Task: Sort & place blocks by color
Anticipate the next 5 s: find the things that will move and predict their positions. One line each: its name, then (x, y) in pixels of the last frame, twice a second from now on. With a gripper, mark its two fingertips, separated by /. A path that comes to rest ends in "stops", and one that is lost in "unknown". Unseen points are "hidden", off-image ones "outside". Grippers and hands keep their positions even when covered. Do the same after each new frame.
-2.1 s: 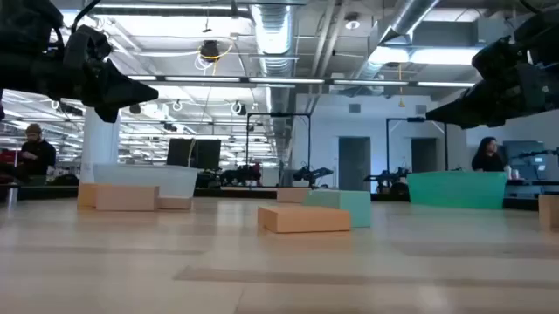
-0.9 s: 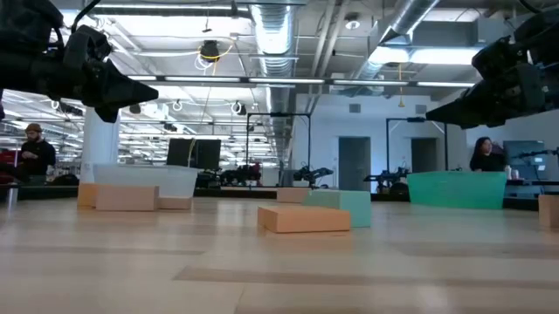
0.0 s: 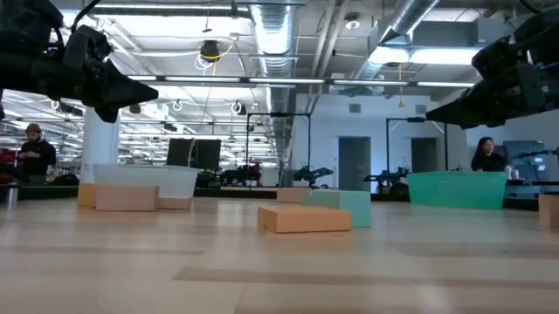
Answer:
pink rectangular block: (128, 198) (128, 198) (128, 198) (128, 198) (128, 198) (128, 198) (128, 198) (128, 198) (140, 180) (172, 134) (160, 137)
robot's left gripper: (158, 99)/(158, 99) (158, 99)/(158, 99) (158, 99)/(158, 99) (159, 59)/(159, 59) (156, 50)/(156, 50) (162, 90)/(161, 89) (139, 144)/(127, 132) (135, 183)/(124, 178) (139, 211)/(132, 212) (196, 135)/(196, 135) (167, 139)/(169, 139)
robot's right gripper: (428, 121)/(427, 122) (428, 121)/(427, 122) (428, 119)/(426, 119) (425, 48)/(424, 51) (403, 8)/(402, 12) (343, 21)/(343, 24) (318, 73)/(318, 83) (319, 83)/(319, 100) (325, 93)/(325, 107) (326, 95)/(327, 109) (317, 83)/(319, 97)

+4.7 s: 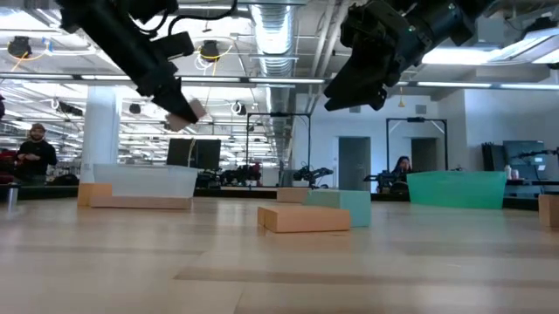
pink rectangular block: (185, 115) (143, 152) (134, 173) hidden hidden hidden hidden hidden hidden hidden hidden
robot's left gripper: (192, 122)/(193, 122) (151, 160)/(153, 160) (144, 178)/(146, 178) (141, 179)/(150, 179) (177, 153)/(185, 149) (238, 84)/(232, 72) (233, 82)/(224, 71) (208, 70)/(194, 56) (199, 62)/(183, 49) (199, 64)/(184, 51) (202, 65)/(187, 52)
robot's right gripper: (325, 94)/(327, 108) (317, 83)/(318, 97) (317, 84)/(318, 96) (317, 85)/(318, 96) (318, 86)/(319, 97) (321, 89)/(324, 103) (341, 90)/(357, 113) (304, 133)/(332, 150) (311, 163)/(351, 176) (324, 204)/(364, 210) (330, 190)/(347, 194)

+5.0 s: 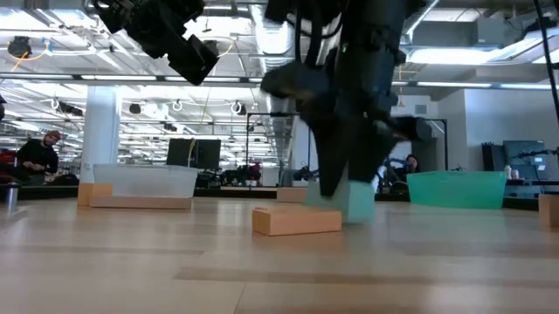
teal rectangular block: (341, 201) (303, 67) (308, 77) (306, 79) (303, 80) (301, 80) (299, 79) (284, 82) (196, 77) (132, 73) hidden
robot's left gripper: (202, 65)/(187, 52) (253, 76)/(254, 55) (285, 80)/(289, 54) (289, 96)/(293, 59) (293, 100)/(300, 62) (301, 98)/(306, 68) (300, 94)/(304, 70) (288, 90)/(290, 75) (213, 87)/(213, 73) outside outside
robot's right gripper: (330, 190)/(347, 194) (302, 66)/(309, 73) (305, 78)/(310, 82) (304, 80)/(308, 85) (302, 81)/(306, 85) (300, 77)/(303, 82) (297, 77)/(301, 82) (308, 68)/(312, 76) (360, 49)/(366, 59) (388, 60)/(387, 68) (400, 52)/(395, 62)

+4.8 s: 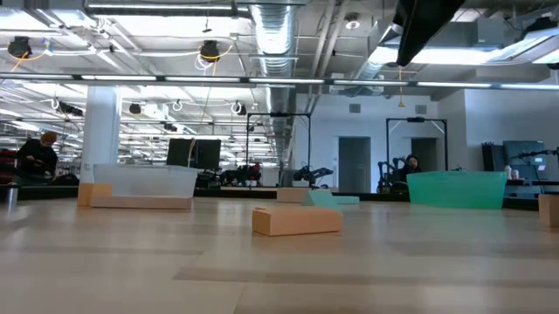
robot's left gripper: outside outside outside (127, 2)/outside (204, 53)/(202, 42) (233, 67)/(230, 56) (241, 81)/(240, 71) (260, 52)/(259, 40) (259, 52)/(258, 40) (257, 55)/(256, 42) (254, 58)/(253, 45)
robot's right gripper: (406, 58)/(400, 66) (377, 51)/(375, 62) (361, 57)/(362, 68) (364, 59)/(363, 69) (397, 104)/(401, 107) (361, 118)/(370, 122) (474, 122)/(482, 132) (528, 145)/(548, 153) outside outside outside

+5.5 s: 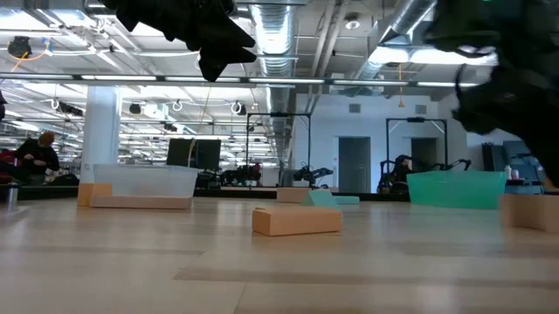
small orange block: (554, 180) (431, 143) (445, 155) hidden hidden hidden hidden hidden hidden hidden hidden
long flat pink block: (141, 202) (141, 202) (141, 202) (141, 202) (141, 202) (141, 202) (141, 202) (141, 202) (149, 191) (169, 162) (189, 134)
robot's left gripper: (255, 58)/(253, 46) (254, 61)/(254, 48) (254, 66)/(256, 54) (254, 67)/(257, 55) (254, 68)/(256, 55) (244, 81)/(246, 70) (196, 123)/(193, 117) (182, 174)/(169, 168) (175, 200)/(160, 202) (178, 207)/(171, 209) (219, 139)/(219, 137)
robot's right gripper: outside (424, 149)/(434, 148) (434, 160)/(444, 159) (440, 191)/(449, 189) (432, 186)/(446, 183) (412, 146)/(429, 146) (385, 111)/(398, 119) (384, 104)/(396, 114) stops

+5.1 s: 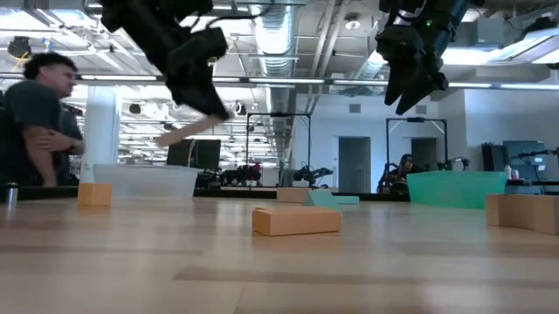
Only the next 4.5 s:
long flat pink block: (193, 128) (174, 130) (145, 156) hidden hidden hidden hidden hidden hidden hidden
robot's left gripper: (223, 120)/(225, 118) (191, 125)/(193, 126) (169, 158)/(168, 160) (169, 166)/(168, 169) (178, 155)/(178, 157) (225, 126)/(224, 117) (229, 120)/(222, 109) (186, 97)/(176, 88) (175, 61)/(165, 49) (171, 59)/(160, 48)
robot's right gripper: (385, 104)/(397, 114) (384, 104)/(396, 114) (385, 104)/(396, 114) (385, 104)/(397, 114) (385, 104)/(397, 114) (385, 104)/(397, 114) (383, 94)/(392, 107) (342, 97)/(360, 114) (314, 137)/(342, 149) (307, 180)/(339, 187)

